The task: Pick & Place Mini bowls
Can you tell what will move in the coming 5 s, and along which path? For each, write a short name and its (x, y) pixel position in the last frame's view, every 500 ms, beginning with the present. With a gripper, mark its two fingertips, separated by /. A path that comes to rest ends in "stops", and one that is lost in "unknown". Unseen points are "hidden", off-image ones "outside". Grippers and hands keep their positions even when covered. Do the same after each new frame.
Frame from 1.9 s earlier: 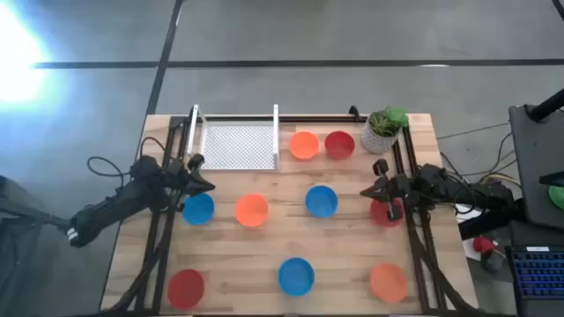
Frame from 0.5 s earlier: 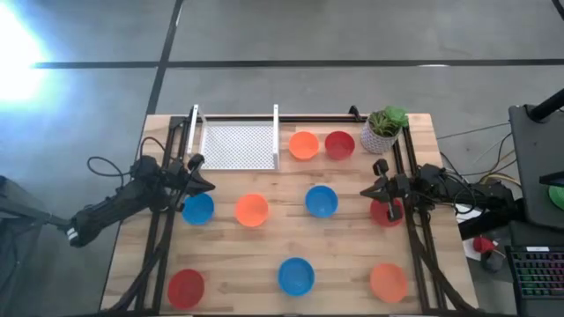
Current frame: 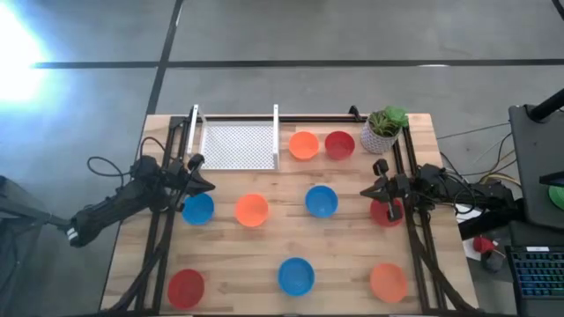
robot's left gripper: (217, 189)/(217, 189) (217, 189)/(217, 189) (217, 189)/(217, 189) (217, 189)/(217, 189) (217, 188)/(217, 188) (213, 180)/(213, 180) (205, 175)/(205, 175) (200, 186)/(200, 186) (202, 191)/(202, 191) (204, 185)/(204, 185) (205, 179)/(205, 179)
robot's right gripper: (361, 193)/(361, 193) (362, 193)/(362, 192) (381, 182)/(381, 182) (380, 172)/(380, 172) (385, 167)/(385, 167) (376, 159)/(376, 159) (372, 155)/(372, 155) stops

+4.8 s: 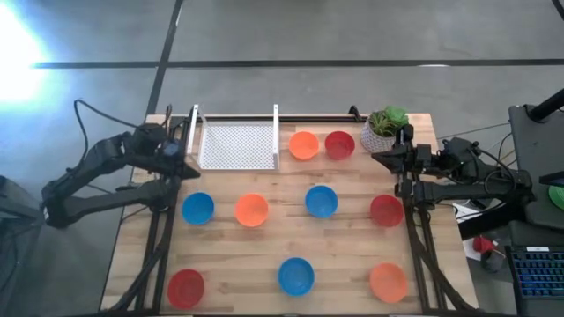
robot's left gripper: (204, 177)/(204, 177) (204, 183)/(205, 183) (204, 182)/(204, 183) (203, 187)/(205, 189) (206, 197)/(209, 198) (207, 201)/(210, 202) (211, 201)/(214, 202) (210, 204)/(214, 205) stops

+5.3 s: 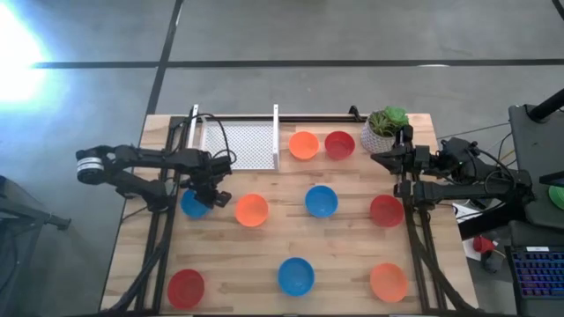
blue mini bowl: (196, 203) (200, 200) (210, 191) (219, 175) (220, 155) (220, 140) (217, 139) (215, 141) stops
robot's left gripper: (212, 209)/(212, 209) (211, 205)/(211, 205) (219, 204)/(219, 204) (231, 176)/(231, 176) (226, 162)/(226, 162) (223, 155)/(223, 155) (216, 154)/(216, 154) stops

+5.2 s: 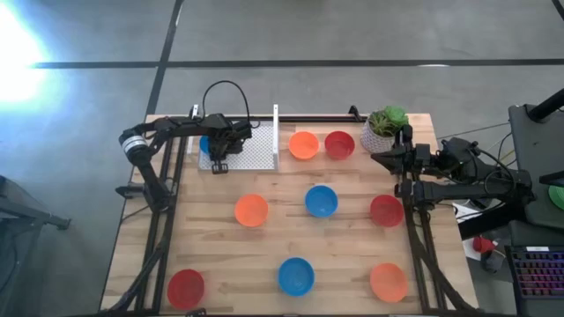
robot's left gripper: (216, 156)/(216, 157) (214, 152)/(215, 155) (216, 146)/(217, 149) (218, 150)/(219, 153) (225, 146)/(226, 149) (225, 154)/(225, 154) (229, 180)/(229, 180) (231, 189)/(231, 189) (238, 191)/(239, 195) (240, 197)/(240, 201) (244, 195)/(245, 199)

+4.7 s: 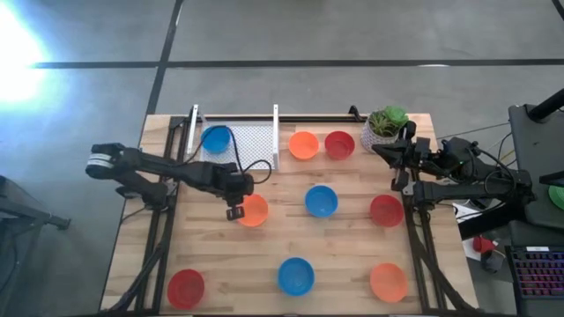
orange mini bowl: (252, 210) (252, 210) (249, 194) (246, 179) (242, 159) (244, 136) (244, 133) (246, 135) (243, 136) stops
robot's left gripper: (242, 194)/(243, 198) (243, 196)/(245, 200) (244, 203)/(244, 203) (243, 191)/(243, 191) (233, 149)/(233, 149) (235, 124)/(235, 124) (238, 123)/(238, 123) (242, 125)/(242, 125) (240, 126)/(240, 126) (241, 126)/(241, 126) (237, 130)/(237, 130)

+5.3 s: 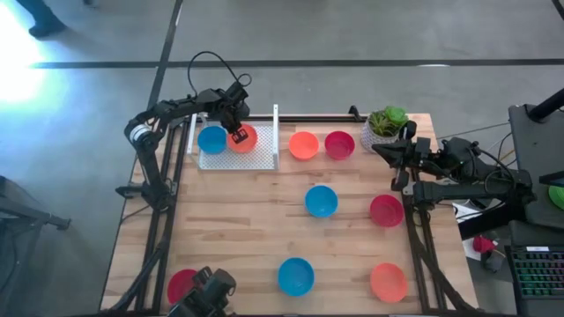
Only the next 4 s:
robot's left gripper: (237, 129)/(237, 130) (232, 127)/(233, 129) (236, 131)/(237, 134) (238, 144)/(239, 147) (236, 145)/(236, 148) (233, 138)/(234, 141) (232, 135)/(233, 138) (233, 127)/(234, 130) (224, 135)/(225, 137)

